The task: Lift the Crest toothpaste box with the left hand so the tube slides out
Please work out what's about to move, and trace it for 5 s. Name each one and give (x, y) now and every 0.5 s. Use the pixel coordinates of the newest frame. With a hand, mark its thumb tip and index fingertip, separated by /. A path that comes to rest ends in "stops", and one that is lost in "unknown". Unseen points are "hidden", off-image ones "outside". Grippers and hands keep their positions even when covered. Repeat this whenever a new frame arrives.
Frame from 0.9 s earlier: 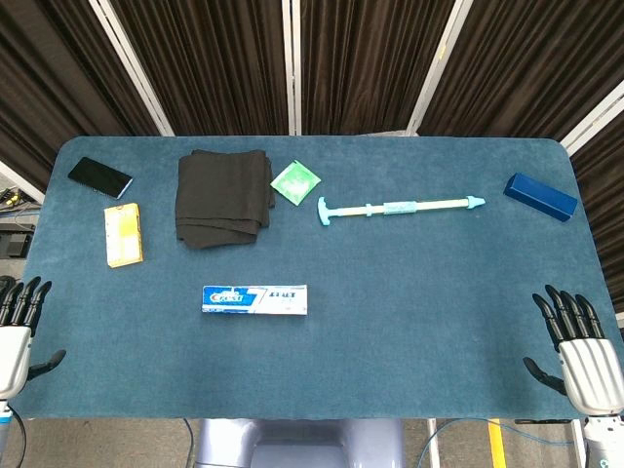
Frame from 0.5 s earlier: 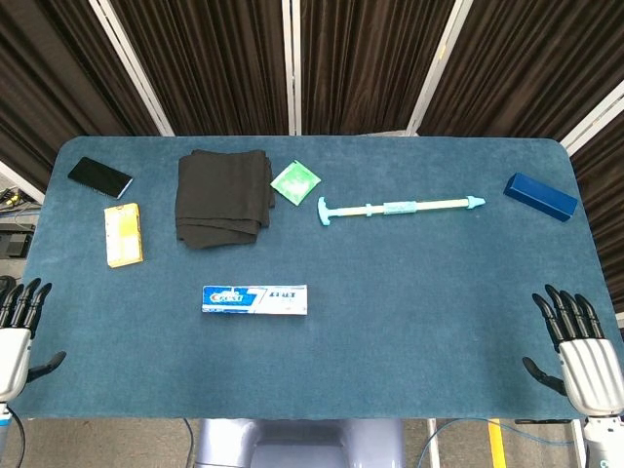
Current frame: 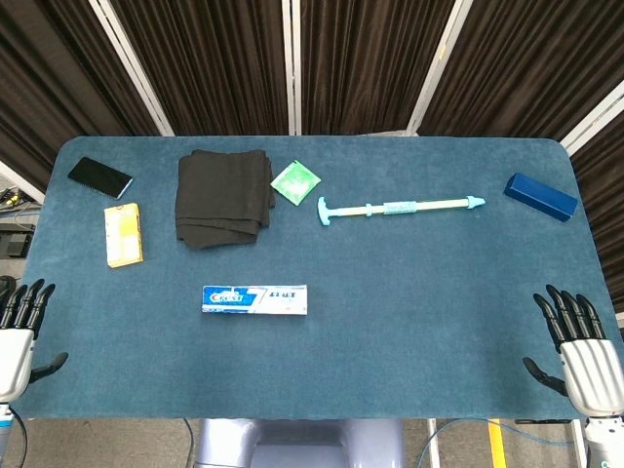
Crest toothpaste box: (254, 299) (254, 299) (254, 299) (254, 299) (254, 299) (254, 299) (254, 295) (237, 277) (206, 255) (194, 240) (187, 231)
left robot hand: (66, 354)/(54, 285) (93, 336)/(88, 267) (154, 316)/(171, 251) (201, 325)/(225, 263) (219, 326)/(243, 273) (224, 320)/(248, 280) (225, 316)/(248, 279) (206, 296)/(231, 261) (178, 270)/(205, 242) (169, 251)/(202, 232) (166, 245)/(193, 222)
right robot hand: (525, 359)/(535, 294) (527, 358)/(541, 293) (532, 358)/(548, 292) (538, 356)/(559, 290) (550, 353)/(578, 285) (556, 352)/(587, 284) (558, 353)/(590, 284) (558, 353)/(592, 285) (557, 353)/(590, 285) (553, 354)/(584, 286) (551, 354)/(582, 287)

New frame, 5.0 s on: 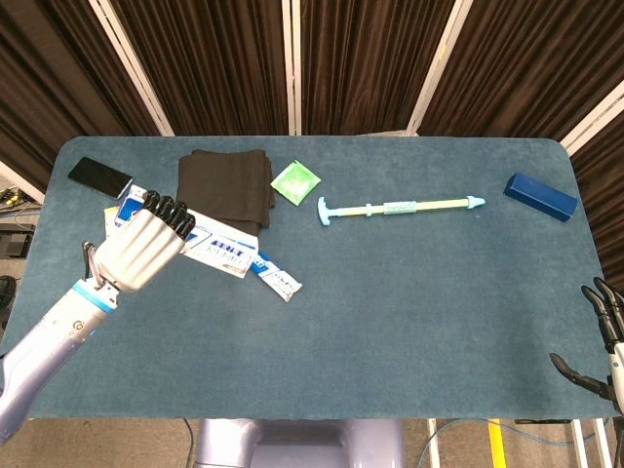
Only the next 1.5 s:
Crest toothpaste box: (187, 231) (223, 281) (241, 302) (245, 301)
left robot hand: (166, 245)/(193, 222) (194, 293)/(219, 260) (203, 318)/(231, 270) (194, 322)/(221, 261)

